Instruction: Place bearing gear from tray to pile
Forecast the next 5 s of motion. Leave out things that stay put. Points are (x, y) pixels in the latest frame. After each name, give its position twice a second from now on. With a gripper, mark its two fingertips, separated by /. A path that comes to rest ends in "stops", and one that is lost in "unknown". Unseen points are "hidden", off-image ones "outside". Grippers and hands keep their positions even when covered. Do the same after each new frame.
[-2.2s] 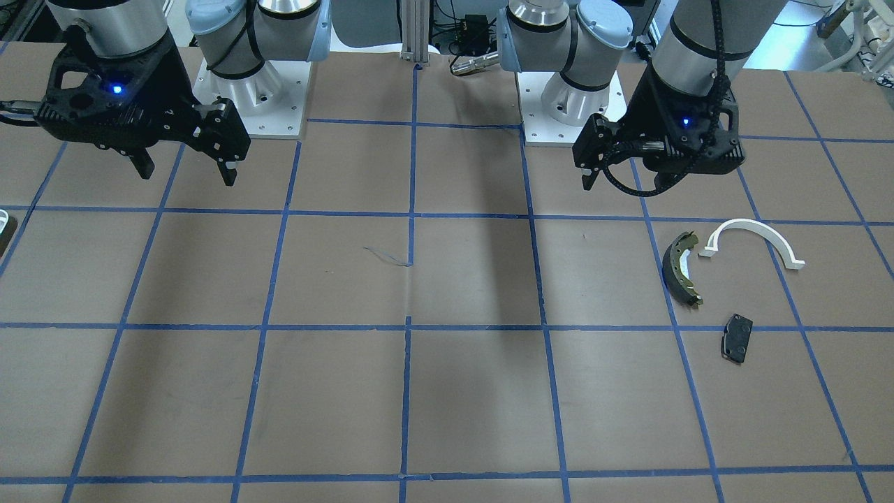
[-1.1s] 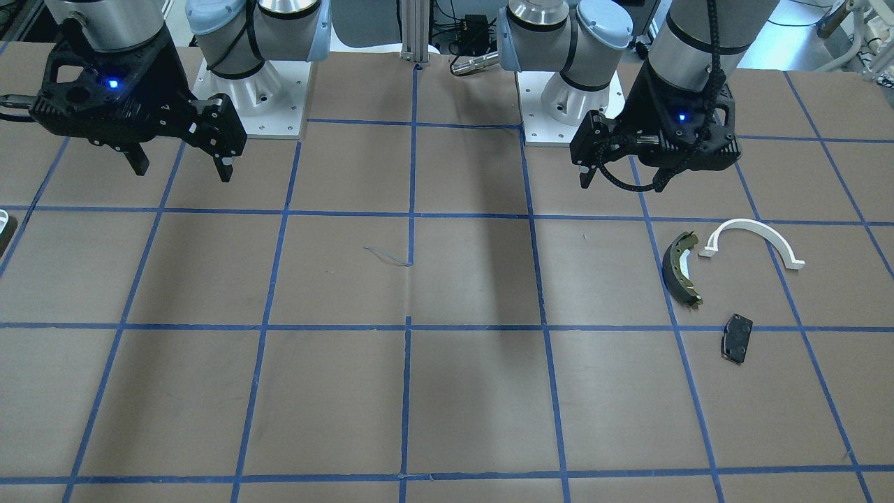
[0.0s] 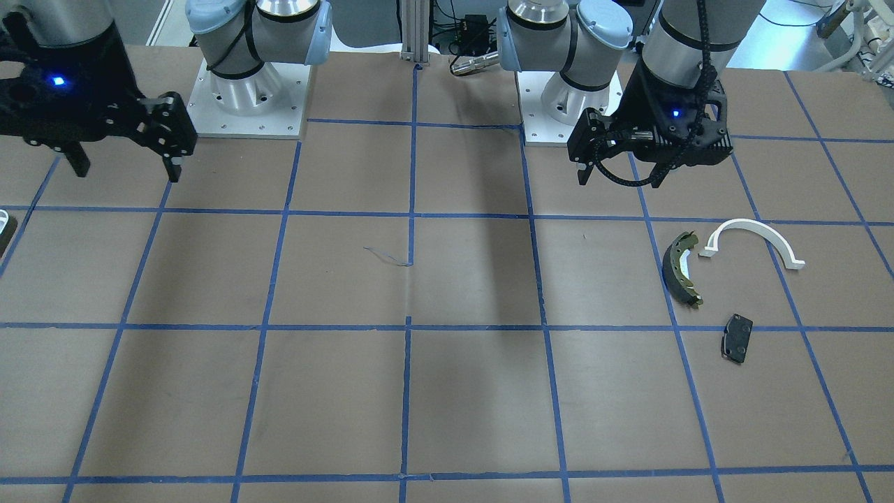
robot's right gripper: (122, 177)/(32, 173) outside outside outside outside outside outside outside outside (191, 254)/(175, 255) (341, 281)/(327, 279)

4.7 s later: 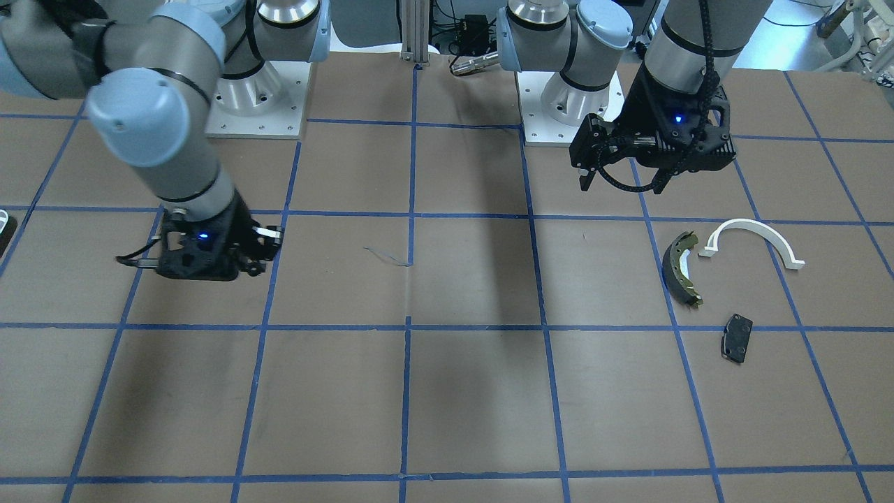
robot's left gripper: (650, 191)/(585, 188) (650, 191)/(585, 188) (650, 191)/(585, 188) (646, 194)/(581, 191) (582, 221)/(518, 216) (493, 270)/(434, 262) (442, 304)/(390, 296) (435, 303)/(386, 297) (431, 304)/(390, 299) (425, 310)/(390, 304) (414, 312)/(402, 310)
robot's right gripper: (257, 264)/(242, 264) (375, 291)/(362, 289) (417, 302)/(402, 301) (395, 311)/(345, 309) (256, 293)/(195, 296) (95, 265)/(28, 278) outside outside outside outside outside

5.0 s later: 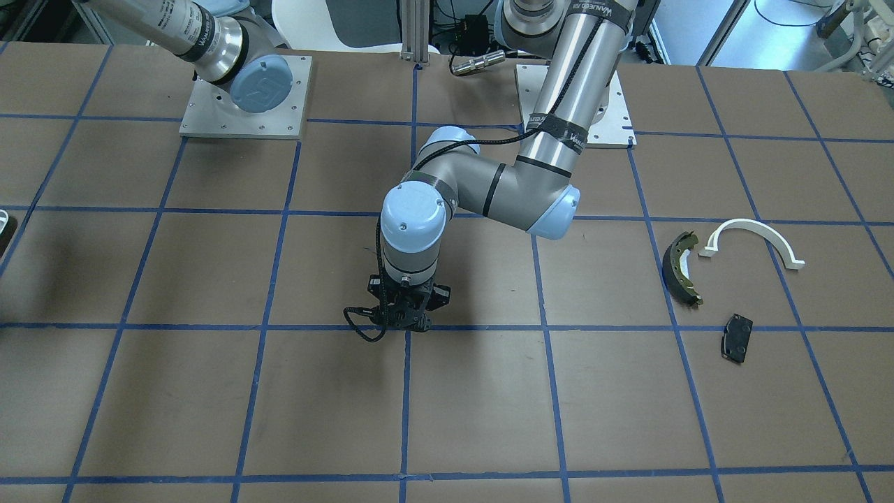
robot's left gripper: (414, 312)/(401, 310) (443, 317)/(430, 315) (587, 310)/(573, 307) (749, 301)/(735, 298) (792, 304)/(780, 301) (805, 313)/(771, 303) (825, 308)/(772, 293) (786, 284)/(730, 273) (722, 265)/(663, 259) (622, 256)/(564, 254) (511, 275)/(457, 276)
robot's right gripper: outside outside outside outside (10, 271)/outside (170, 267)/(156, 267) (313, 270)/(300, 268) (408, 286)/(397, 282) (429, 296)/(401, 287) (408, 309)/(357, 295) (314, 240)/(248, 222)

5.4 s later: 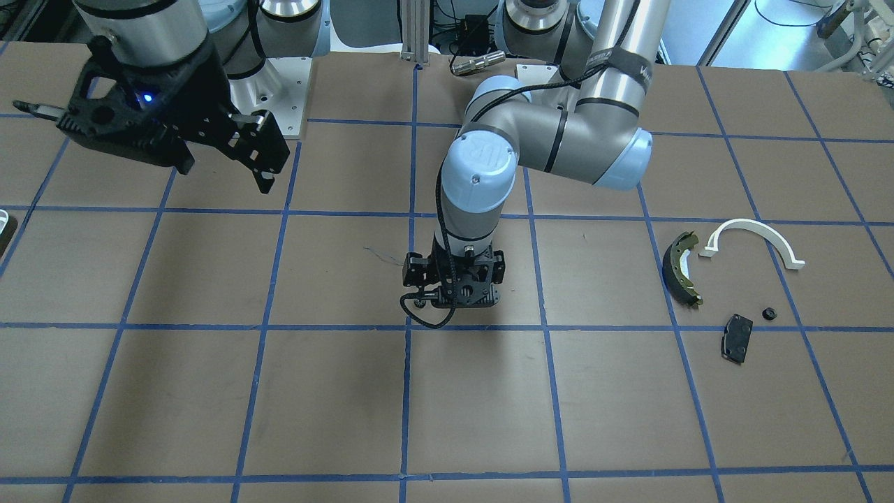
robot's left gripper: (466, 295)/(416, 297) (447, 303)/(399, 303) (438, 304)/(404, 304) (431, 306)/(418, 306) (510, 310)/(497, 308) (679, 306)/(665, 303) (764, 286)/(752, 283) (757, 295)/(745, 292) (760, 291)/(748, 289) (762, 287)/(748, 284) (801, 287)/(753, 276)
robot's right gripper: (255, 174)/(181, 157) (251, 182)/(175, 173) (241, 196)/(161, 188) (254, 189)/(177, 182) (259, 171)/(185, 162) (262, 169)/(189, 161) stops

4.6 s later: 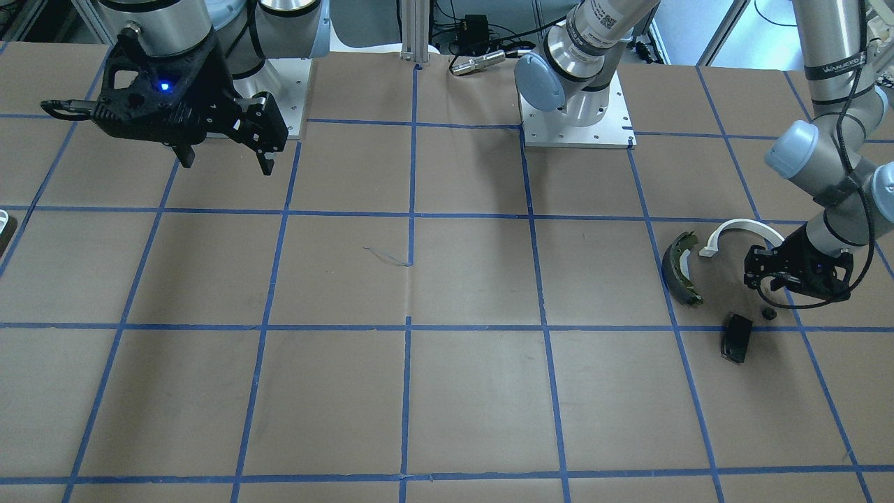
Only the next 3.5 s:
robot's left gripper: (765, 287)/(746, 283) (806, 287)/(757, 276) (800, 270)/(740, 257) (699, 242)/(632, 229) (638, 205)/(570, 190) (645, 192)/(576, 179) (654, 181)/(585, 173) (651, 180)/(583, 172)

